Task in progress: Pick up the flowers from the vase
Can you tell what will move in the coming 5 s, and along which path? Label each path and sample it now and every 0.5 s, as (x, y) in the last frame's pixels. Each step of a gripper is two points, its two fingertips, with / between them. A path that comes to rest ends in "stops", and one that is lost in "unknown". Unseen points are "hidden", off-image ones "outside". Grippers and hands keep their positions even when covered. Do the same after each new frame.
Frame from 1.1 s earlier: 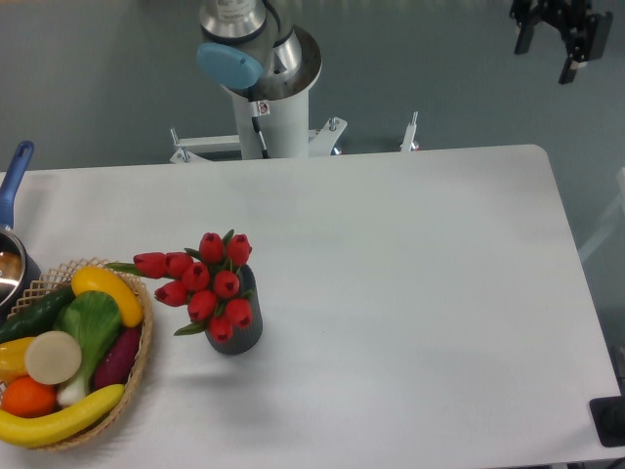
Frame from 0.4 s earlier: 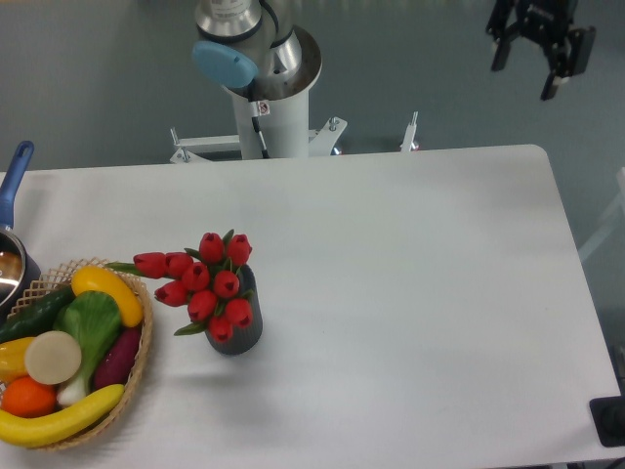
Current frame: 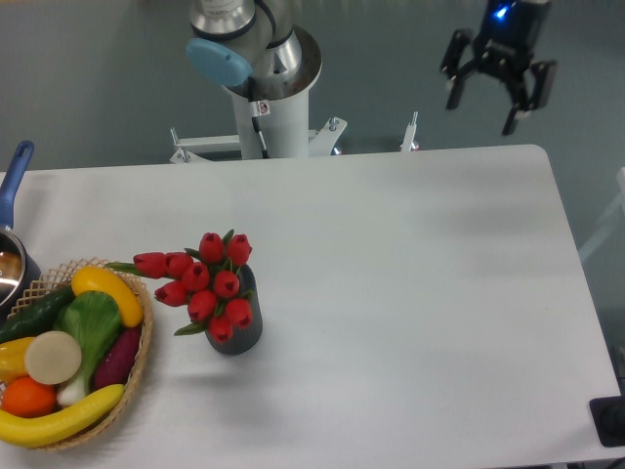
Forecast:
gripper: (505, 131)/(452, 108) (428, 193)/(377, 164) (357, 221)/(312, 187) (307, 248)/(264, 208) (284, 274)/(243, 230) (267, 296)/(230, 250) (247, 299)/(213, 252) (234, 308)/(202, 260) (224, 305)/(202, 272) (221, 302)/(205, 278) (227, 296)/(211, 274)

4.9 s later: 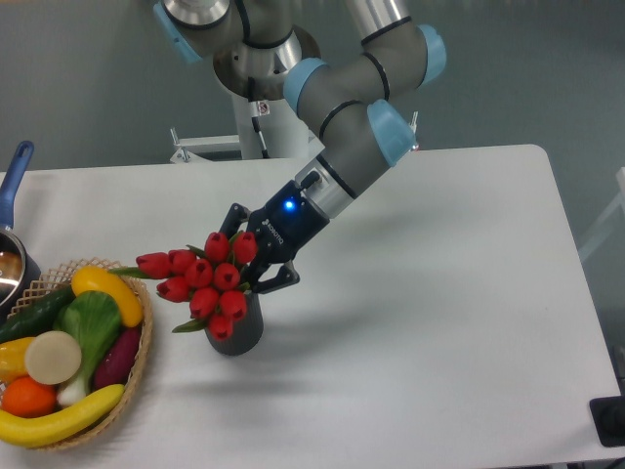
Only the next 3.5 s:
red tulip bouquet: (204, 284) (198, 259) (200, 242) (212, 234) (220, 222) (245, 205) (338, 208) (410, 210)
gripper: (224, 300)/(209, 278) (221, 278)/(203, 255) (215, 263)/(194, 239) (231, 259)/(208, 234) (234, 247)/(209, 222) (261, 232)/(233, 206) (357, 231)/(324, 208) (423, 243)/(388, 222)

